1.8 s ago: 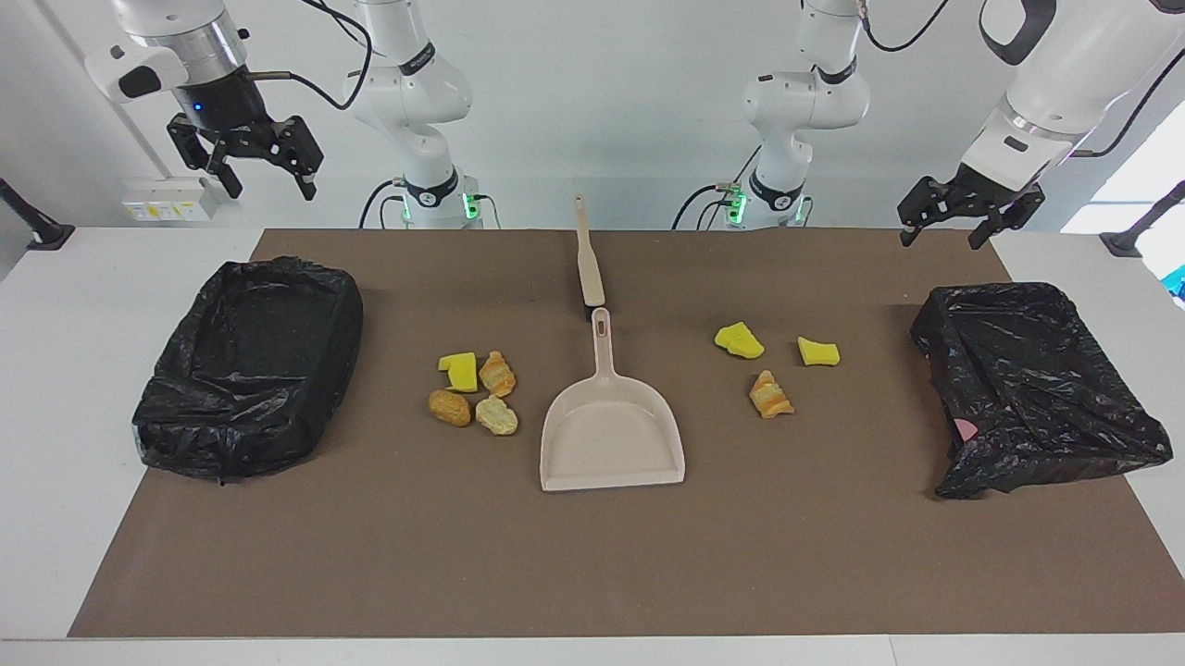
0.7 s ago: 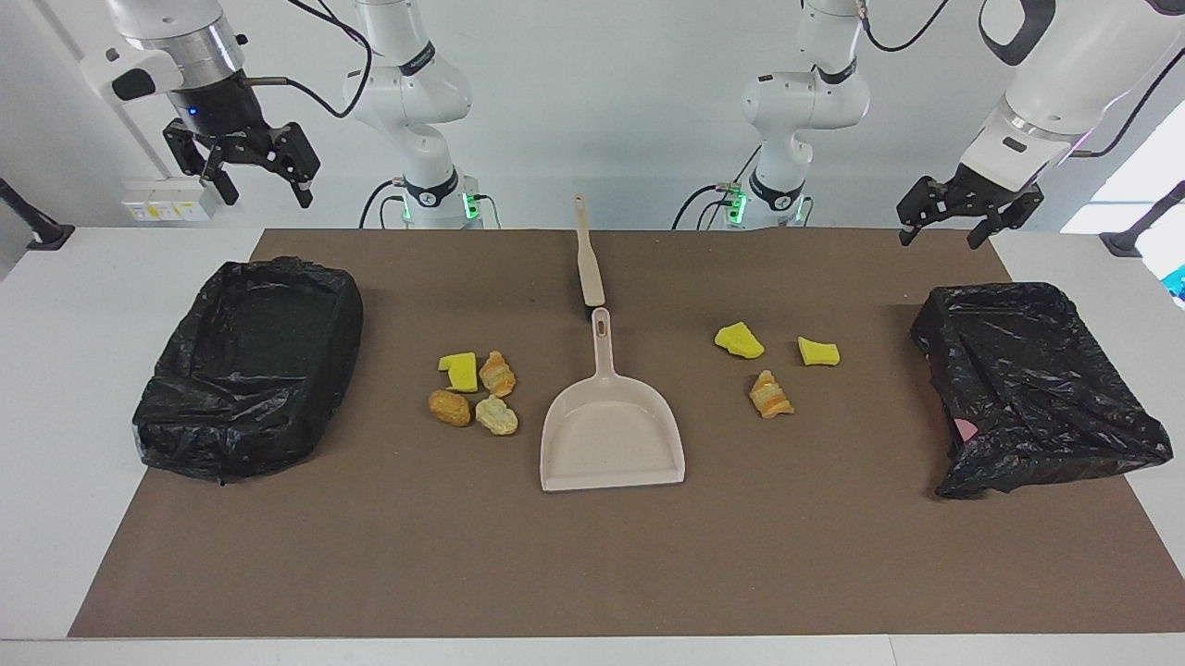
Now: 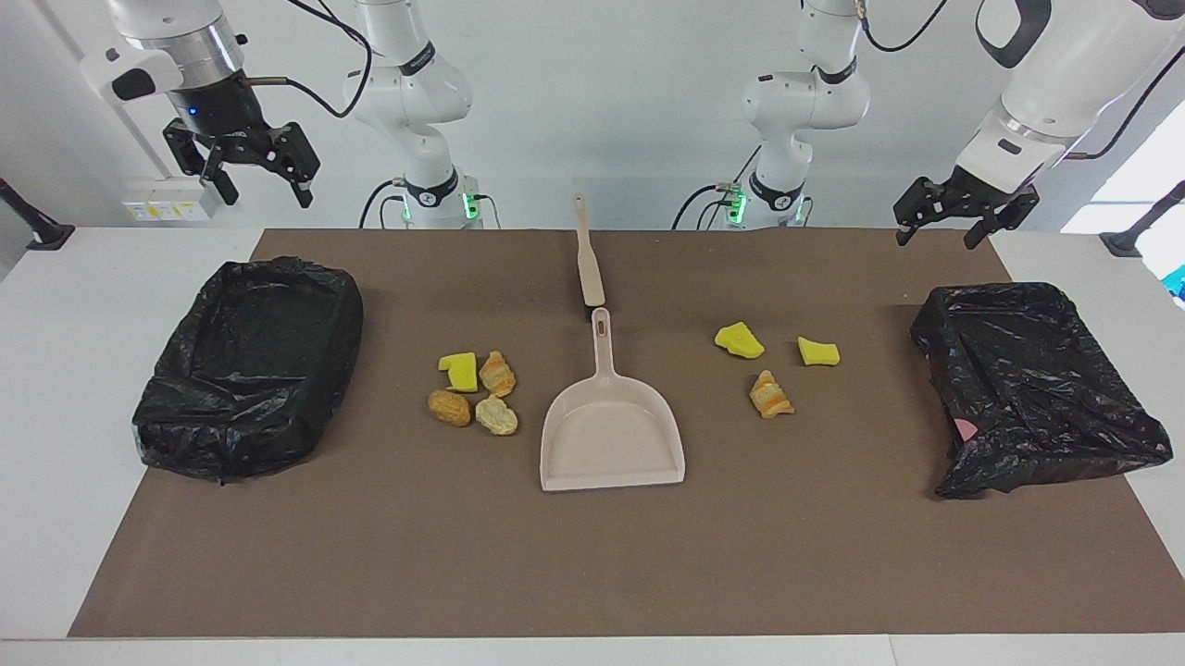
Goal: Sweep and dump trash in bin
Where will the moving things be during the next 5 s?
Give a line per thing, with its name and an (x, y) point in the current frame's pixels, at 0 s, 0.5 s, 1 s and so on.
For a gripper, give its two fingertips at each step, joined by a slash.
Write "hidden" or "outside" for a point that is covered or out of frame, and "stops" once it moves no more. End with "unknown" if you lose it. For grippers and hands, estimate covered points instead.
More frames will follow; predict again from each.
beige hand brush: (589, 261) (589, 261) (589, 261) (589, 261) (589, 261) (589, 261) (589, 261) (589, 261) (590, 262) (595, 265) (638, 280)
robot's left gripper: (906, 241)/(969, 243) (894, 243)/(957, 246) (867, 253)/(929, 259) (808, 267)/(867, 278) (717, 269)/(768, 281) (624, 254)/(670, 263) (566, 229)/(608, 232) (562, 238)/(596, 239) (577, 239)/(592, 239) (587, 241)/(598, 241) (615, 246)/(627, 245)
robot's right gripper: (236, 200)/(305, 203) (237, 199)/(305, 202) (238, 198)/(306, 201) (238, 198)/(306, 201) (255, 216)/(322, 218) (323, 296)/(386, 293) (371, 328)/(431, 322) (391, 330)/(450, 322) (395, 330)/(454, 321) (398, 330)/(456, 321) (425, 330)/(484, 322)

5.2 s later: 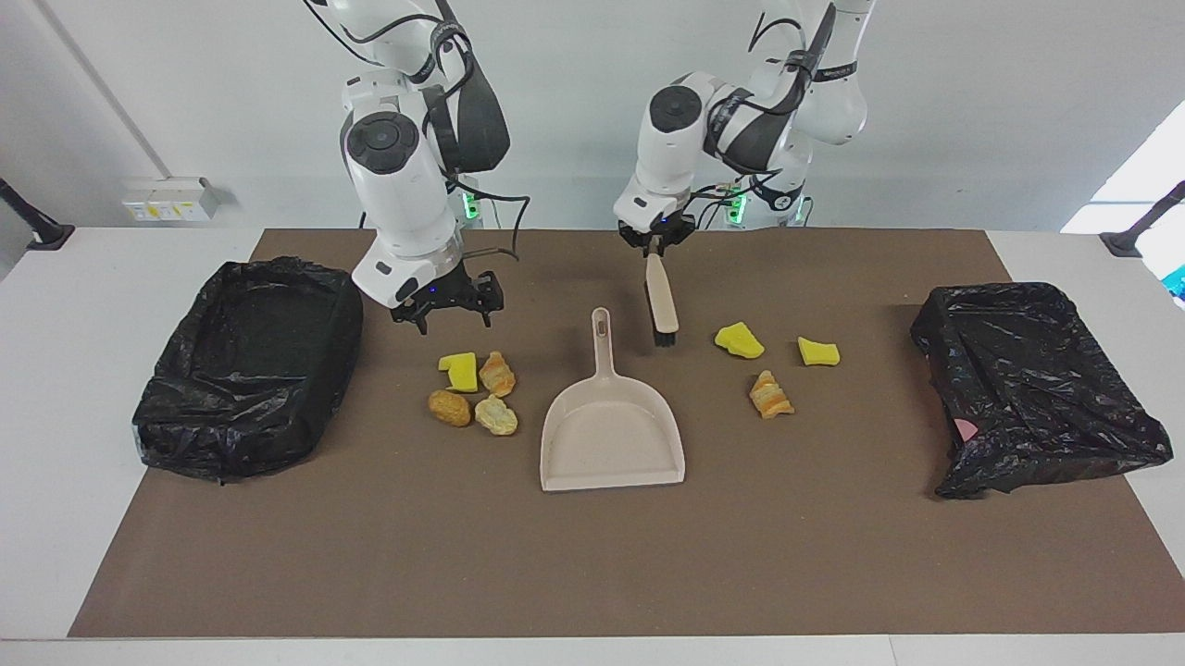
beige dustpan: (611, 422) (611, 422) (611, 422) (611, 422) (612, 423) (624, 418) (627, 400) (626, 370) (624, 352) stops
beige hand brush: (659, 287) (762, 309) (843, 314) (840, 323) (798, 330) (789, 338) (803, 346) (799, 345) (780, 342) (723, 333) (682, 329)
yellow sponge wedge: (739, 340) (739, 340) (739, 340) (739, 340) (727, 338) (718, 337) (718, 337) (718, 337) (716, 336) (691, 322) (670, 317)
small yellow sponge piece: (818, 352) (818, 352) (818, 352) (805, 353) (771, 354) (755, 355) (761, 353) (761, 353) (748, 354) (687, 347) (622, 337)
striped croissant piece: (770, 394) (770, 394) (770, 394) (770, 394) (770, 394) (770, 394) (770, 394) (770, 394) (762, 395) (717, 392) (682, 391)
robot's left gripper: (644, 254)/(657, 253) (753, 280)/(766, 276) (841, 289)/(853, 284) (824, 299)/(837, 296) (765, 298)/(778, 297) (769, 309)/(781, 307) (785, 314)/(798, 313) (783, 314)/(796, 312) (765, 313)/(777, 312) (707, 307)/(719, 305) (652, 295)/(664, 295)
robot's right gripper: (428, 329)/(486, 323) (505, 348)/(560, 340) (566, 364)/(616, 355) (567, 365)/(614, 357) (579, 361)/(617, 354) (593, 356)/(608, 350) (555, 350)/(567, 339) (548, 348)/(554, 334) (562, 336)/(565, 323) stops

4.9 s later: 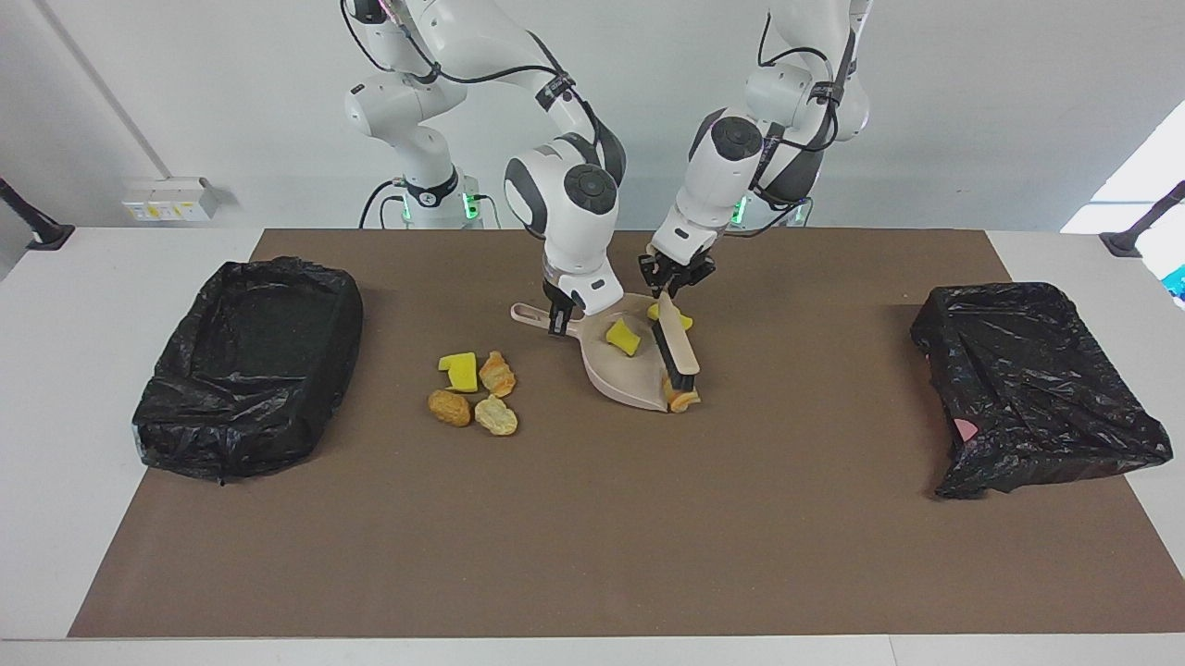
beige dustpan: (618, 346) (618, 346) (618, 346) (617, 346) (610, 346) (570, 346) (432, 313) (276, 302) (193, 305) stops
beige hand brush: (672, 326) (712, 338) (734, 347) (698, 339) (671, 333) (710, 344) (672, 312) (648, 285) stops
yellow sponge wedge: (670, 316) (670, 320) (670, 320) (644, 319) (615, 318) (582, 317) (462, 284) (315, 276) (237, 281) stops
small yellow sponge piece: (622, 337) (622, 337) (622, 337) (613, 337) (599, 337) (557, 335) (422, 296) (267, 285) (193, 294) (212, 305) (231, 316)
striped croissant piece: (679, 392) (690, 389) (691, 388) (652, 378) (609, 369) (560, 371) (408, 339) (250, 327) (188, 333) (241, 352) (294, 371)
robot's left gripper: (656, 296)/(669, 296) (688, 307)/(700, 305) (724, 317)/(736, 317) (652, 287)/(664, 289) (665, 300)/(677, 301) (698, 315)/(710, 315) (659, 286)/(671, 284) (629, 253)/(641, 252) (625, 254)/(647, 252) (643, 279)/(687, 275) (697, 303)/(744, 302)
robot's right gripper: (556, 335)/(558, 322) (555, 335)/(558, 322) (555, 336)/(558, 322) (554, 335)/(557, 321) (554, 335)/(556, 321) (511, 330)/(517, 316) (367, 261)/(382, 248) (185, 256)/(202, 244) (96, 266)/(108, 252) (125, 299)/(131, 283) (106, 278)/(115, 263)

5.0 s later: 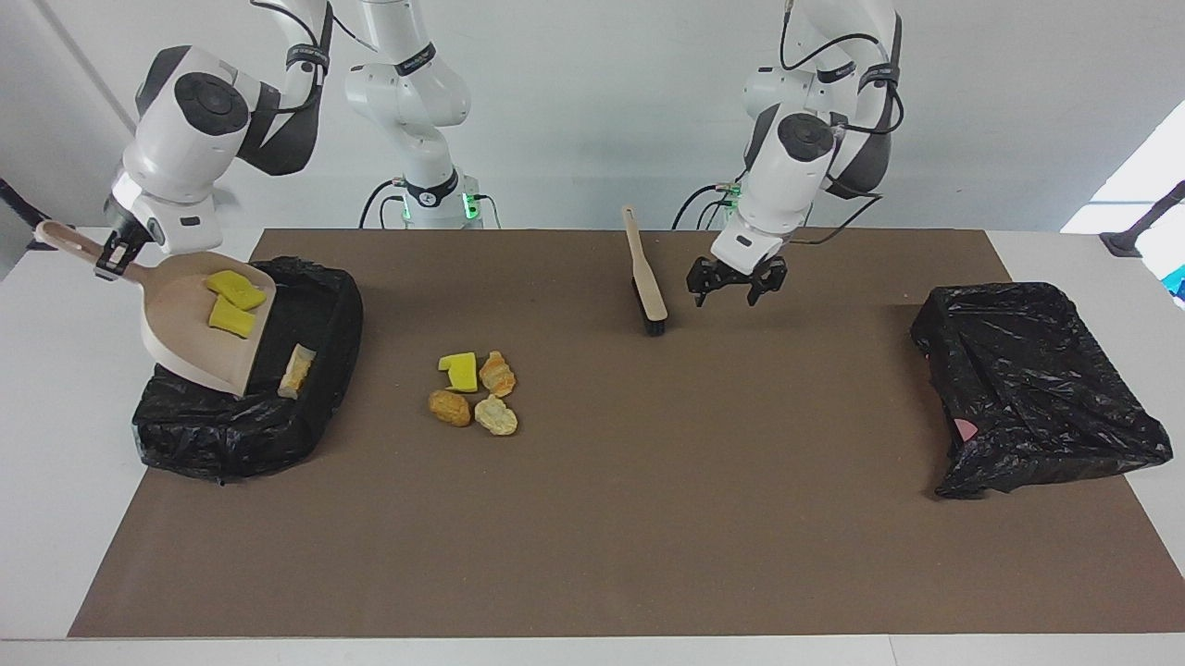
beige dustpan: (194, 314) (206, 309) (210, 298) (212, 289) (245, 281) (295, 278) (345, 296) (449, 330) (563, 379) (649, 437) (659, 455)
yellow sponge wedge: (235, 289) (277, 301) (292, 305) (290, 303) hidden hidden hidden (289, 302) stops
small yellow sponge piece: (231, 316) (247, 314) (277, 325) (290, 338) hidden hidden hidden (287, 342) stops
robot's left gripper: (700, 304)/(748, 303) (793, 307)/(846, 310) (864, 270)/(922, 274) (867, 267)/(926, 271) (878, 245)/(940, 249) stops
robot's right gripper: (105, 274)/(114, 259) (133, 259)/(142, 245) (135, 255)/(140, 240) (134, 253)/(137, 238) (145, 218)/(156, 204) (225, 202)/(244, 195) (301, 217)/(322, 213) (417, 258)/(436, 254) (549, 305)/(568, 303) (630, 370)/(647, 367) (631, 385)/(648, 382)

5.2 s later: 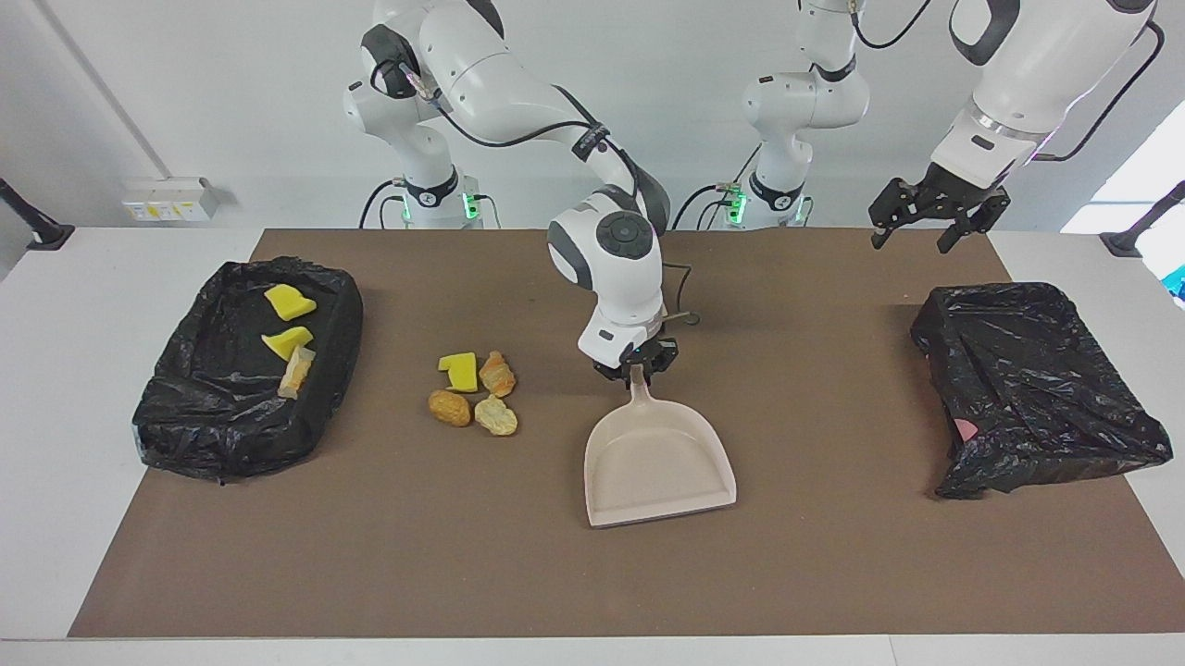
beige dustpan: (655, 457) (657, 455) (657, 455) (657, 455) (657, 455) (657, 455) (660, 457) (672, 456) (675, 425) (653, 394) (632, 365)
beige hand brush: hidden hidden (646, 279) (646, 279) (646, 279) hidden (612, 278) (526, 286) (417, 338) (409, 378) (449, 383)
brown bread nugget: (450, 407) (450, 407) (450, 407) (450, 407) (450, 407) (450, 407) (450, 407) (450, 407) (450, 407) (451, 407) (476, 401)
robot's left gripper: (880, 244)/(942, 247) (874, 246)/(936, 250) (802, 295)/(864, 300) (707, 344)/(766, 349) (640, 371)/(695, 372) (614, 382)/(666, 381) (633, 388)/(650, 386) (653, 389)/(671, 388) (682, 349)/(700, 353) (706, 332)/(718, 343) (681, 320)/(688, 333)
robot's right gripper: (629, 386)/(646, 383) (619, 371)/(669, 361) (614, 280)/(662, 268) (610, 238)/(651, 225) (610, 243)/(647, 231) (622, 243)/(633, 240) (600, 245)/(612, 242) (511, 231)/(524, 230) (398, 284)/(413, 283) (387, 334)/(402, 332) (427, 332)/(441, 329)

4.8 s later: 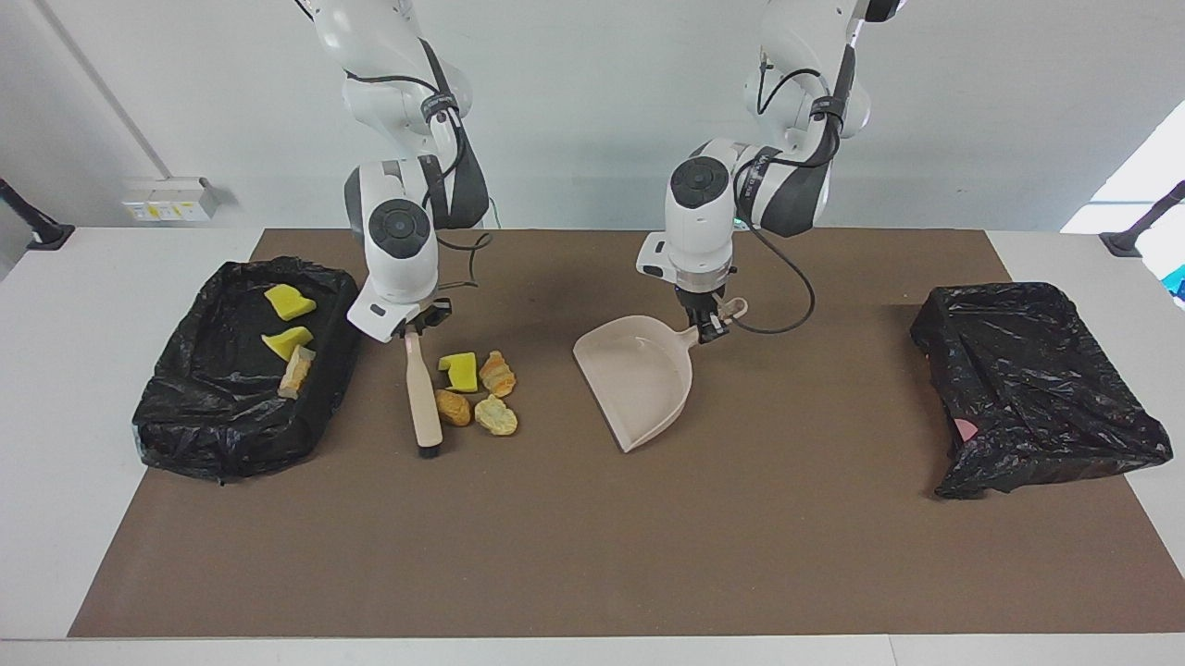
beige dustpan: (641, 374) (619, 352) (616, 355) (617, 358) (627, 363) (622, 356) (619, 354) (642, 355) (682, 365) (722, 394) (716, 410)
beige hand brush: (422, 385) (490, 379) (515, 362) (522, 346) (477, 335) (522, 324) (561, 308) (557, 308) (565, 333) (576, 378) (575, 427)
L-shaped yellow sponge piece: (459, 370) (495, 363) (511, 374) (524, 383) (528, 383) (556, 380) (591, 376) (590, 379) (601, 381) stops
striped croissant piece: (496, 374) (532, 359) (539, 355) (544, 352) (546, 352) (563, 345) (594, 337) (619, 337) (658, 347) (695, 374) (685, 390)
brown bread nugget: (452, 407) (513, 391) (552, 387) (586, 386) (595, 389) (596, 383) (614, 383) (636, 385) (677, 398) (722, 428) (720, 445)
pale yellow food piece: (496, 416) (532, 425) (566, 427) (601, 436) (640, 463) stops
robot's left gripper: (695, 328)/(704, 340) (673, 314)/(680, 327) (668, 313)/(674, 326) (673, 325)/(679, 338) (687, 332)/(692, 345) (678, 323)/(683, 335) (675, 325)/(680, 337) (701, 334)/(704, 347) (740, 337)/(744, 352) (798, 362)/(804, 377) (780, 374)/(788, 389)
robot's right gripper: (405, 333)/(420, 331) (471, 332)/(484, 329) (531, 322)/(544, 317) (497, 283)/(510, 278) (453, 288)/(466, 285) (508, 278)/(520, 273) (549, 266)/(562, 262) (545, 256)/(558, 253) (529, 292)/(543, 286) (533, 335)/(545, 327) (516, 398)/(528, 390)

